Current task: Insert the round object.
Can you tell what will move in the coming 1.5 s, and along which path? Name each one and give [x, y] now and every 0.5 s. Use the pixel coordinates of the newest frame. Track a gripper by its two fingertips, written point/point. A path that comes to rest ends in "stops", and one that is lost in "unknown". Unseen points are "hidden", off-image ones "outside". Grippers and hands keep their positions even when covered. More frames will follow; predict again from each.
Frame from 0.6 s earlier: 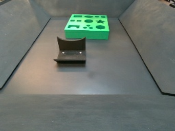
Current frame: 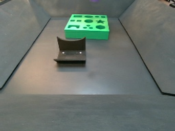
purple cylinder: [95, 0] [93, 1] [90, 9] [88, 13]
robot gripper: outside outside [85, 7]/[96, 7] [83, 11]/[94, 11]

